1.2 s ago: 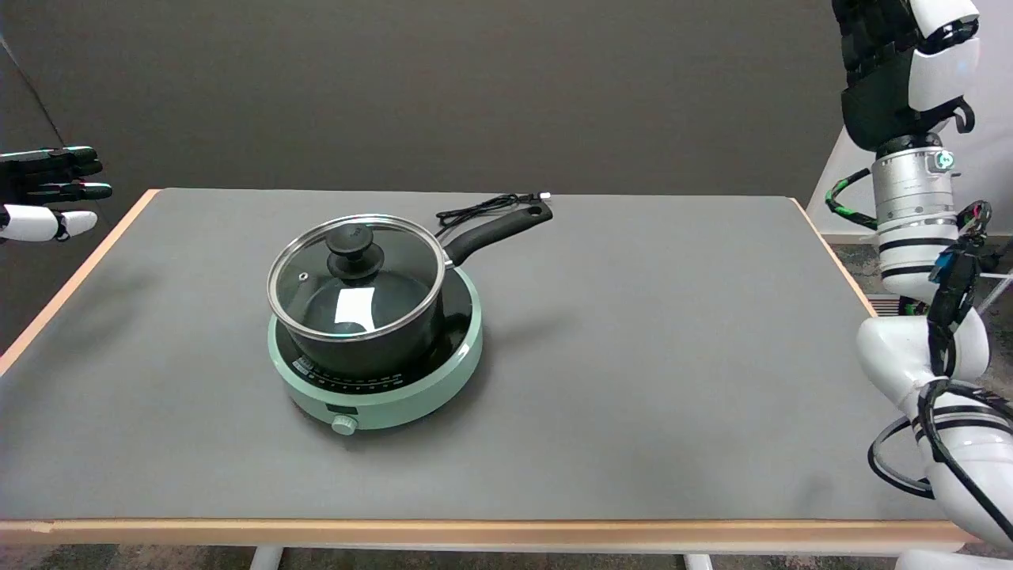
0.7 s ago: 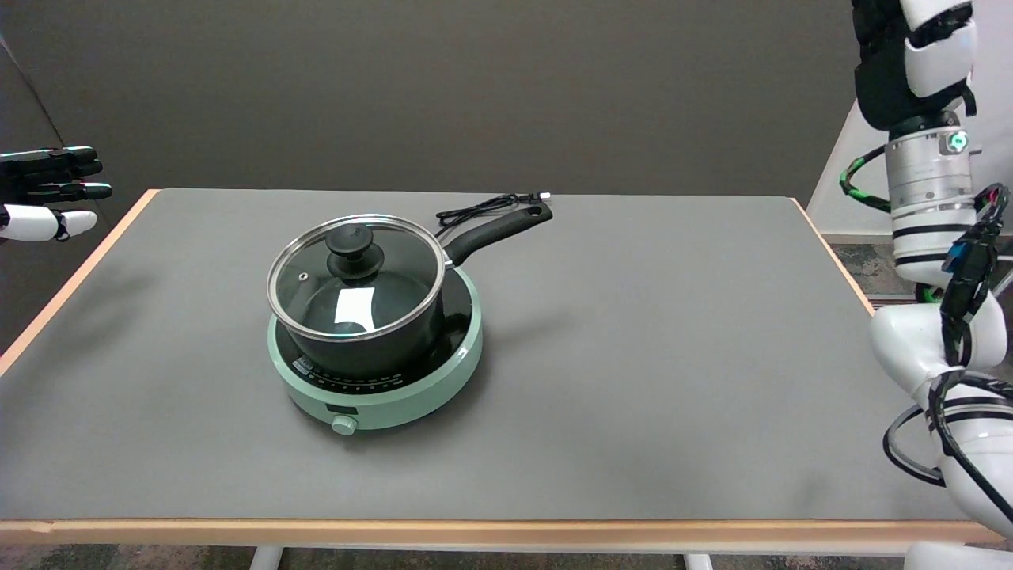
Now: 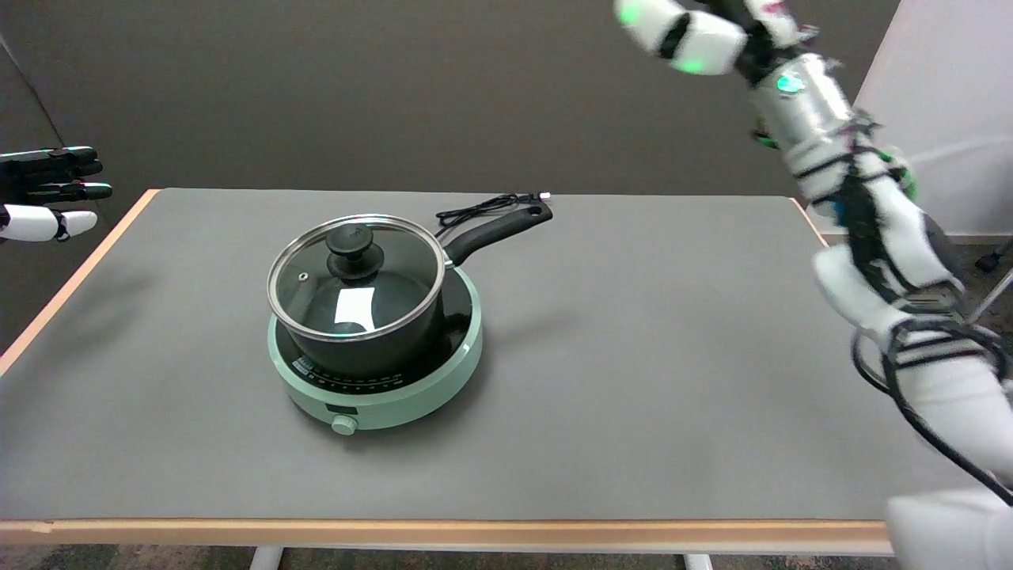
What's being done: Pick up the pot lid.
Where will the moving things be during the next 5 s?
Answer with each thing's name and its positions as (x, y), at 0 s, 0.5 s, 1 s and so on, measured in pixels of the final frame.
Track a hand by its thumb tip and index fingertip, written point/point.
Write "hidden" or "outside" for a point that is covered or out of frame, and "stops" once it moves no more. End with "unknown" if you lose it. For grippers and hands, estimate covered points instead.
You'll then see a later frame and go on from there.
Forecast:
right robot hand: (619, 3)/(646, 0) (451, 47)/(434, 0) (317, 100)/(261, 6) (254, 175)/(166, 66) (251, 231)/(166, 145) (282, 269)/(220, 217) (306, 275)/(237, 223) (329, 272)/(245, 212) (344, 270)/(266, 215) (358, 268)/(286, 217) (363, 269)/(296, 223)

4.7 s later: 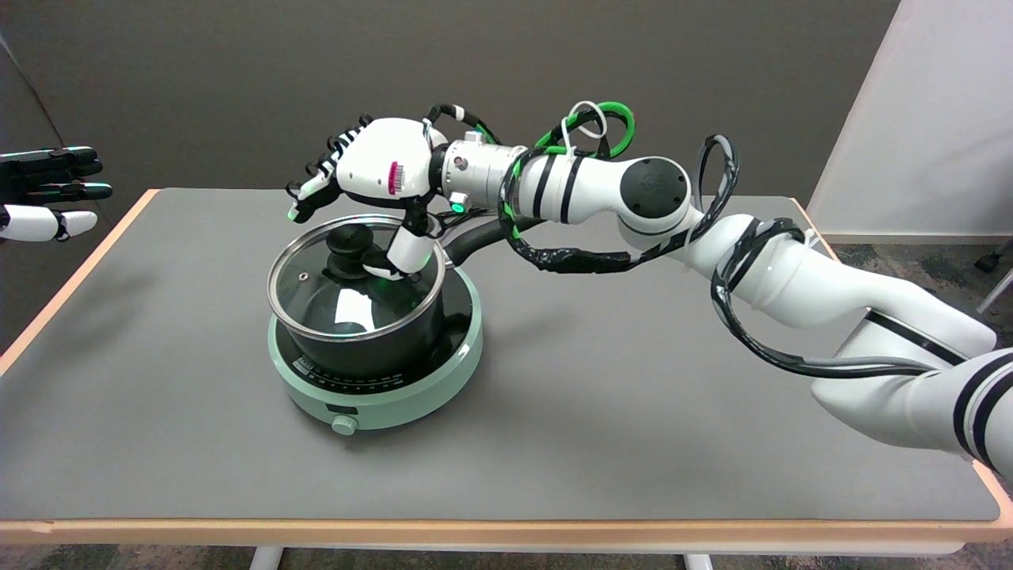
glass pot lid with black knob: (356, 275) (356, 275) (356, 275) (356, 275) (354, 274) (354, 273) (358, 271) (365, 263) (366, 242) (359, 202) (351, 162)
right robot hand: (364, 268)/(294, 218) (363, 270)/(297, 226) (361, 276)/(301, 237) (362, 276)/(306, 242) (359, 275)/(309, 246) (356, 270)/(317, 246) (357, 264)/(327, 241) (368, 269)/(335, 236) (374, 258)/(336, 219) (373, 221)/(330, 183) (371, 185)/(324, 148)

